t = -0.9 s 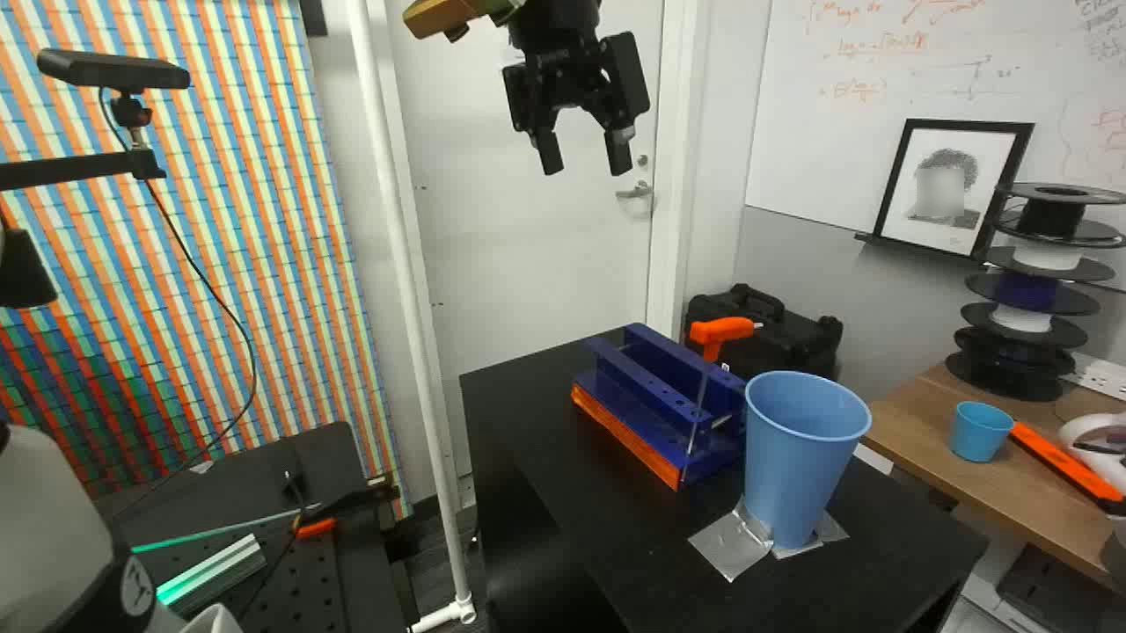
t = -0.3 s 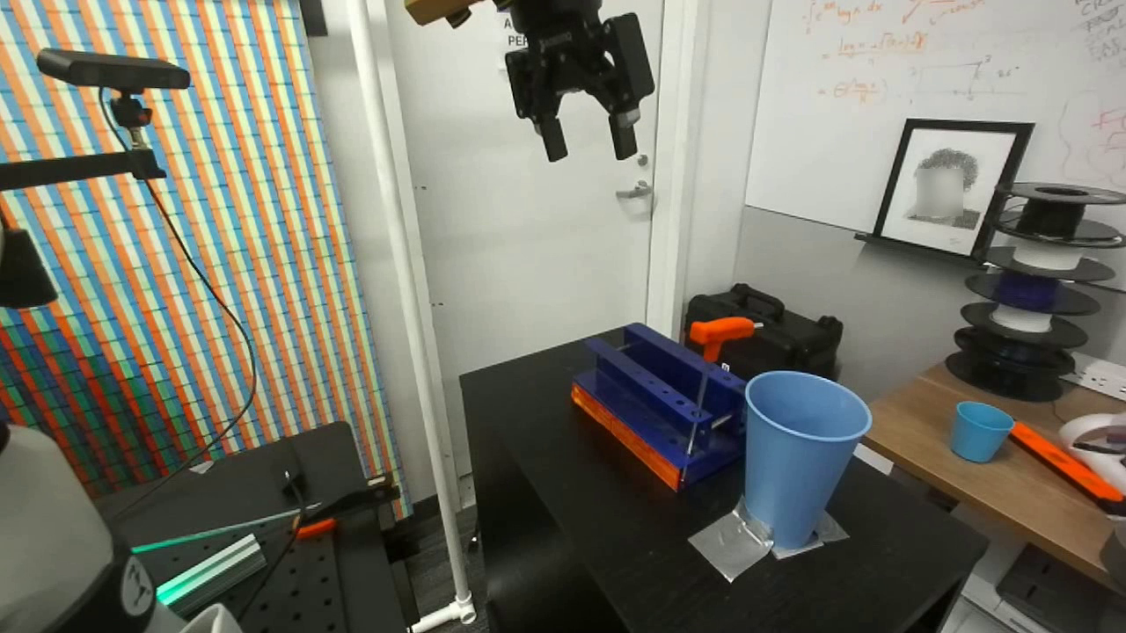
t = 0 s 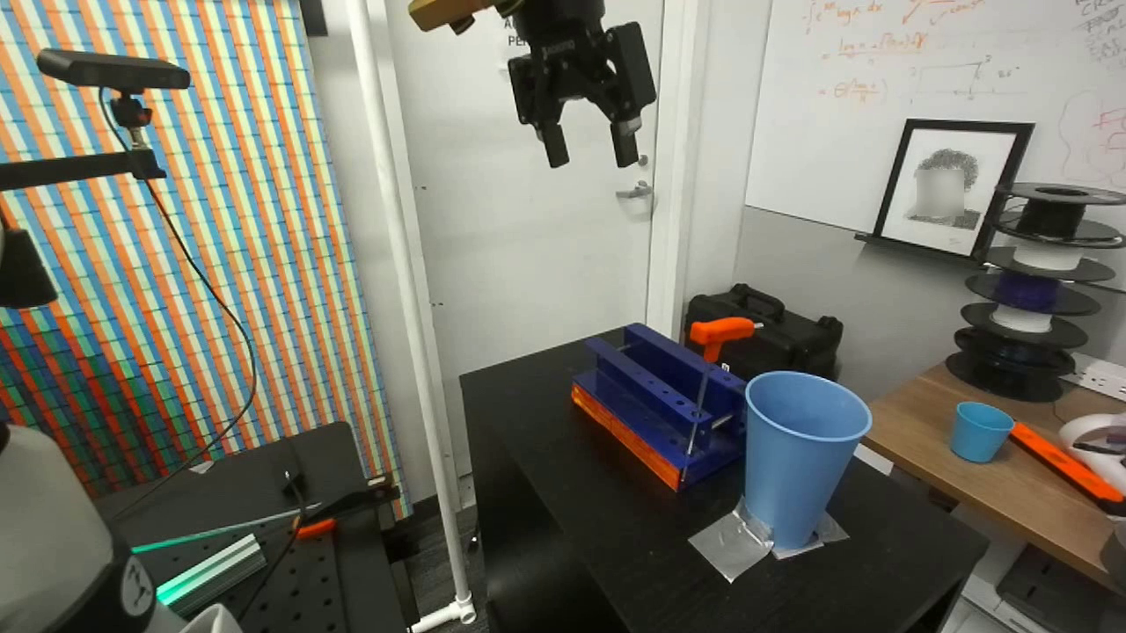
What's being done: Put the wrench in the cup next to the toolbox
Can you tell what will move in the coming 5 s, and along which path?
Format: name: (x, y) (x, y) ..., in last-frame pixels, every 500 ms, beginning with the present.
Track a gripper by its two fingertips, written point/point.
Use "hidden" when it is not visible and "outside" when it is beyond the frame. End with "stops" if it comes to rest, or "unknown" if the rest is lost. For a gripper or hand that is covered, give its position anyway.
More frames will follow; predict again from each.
orange T-handle hex wrench: (711, 371) (711, 371) (711, 371) (711, 373) (716, 378) (734, 367) (759, 318) (785, 269) (817, 242) (825, 293) (787, 399)
black robot gripper: (560, 165)/(628, 165) (590, 242)/(657, 263) (633, 313)/(700, 350) (670, 329)/(725, 363) (707, 349)/(727, 357) (728, 337)/(744, 344) (750, 293)/(772, 294) (772, 248)/(800, 245) (802, 225)/(832, 220) (807, 235)/(841, 233) (750, 240)/(808, 248)

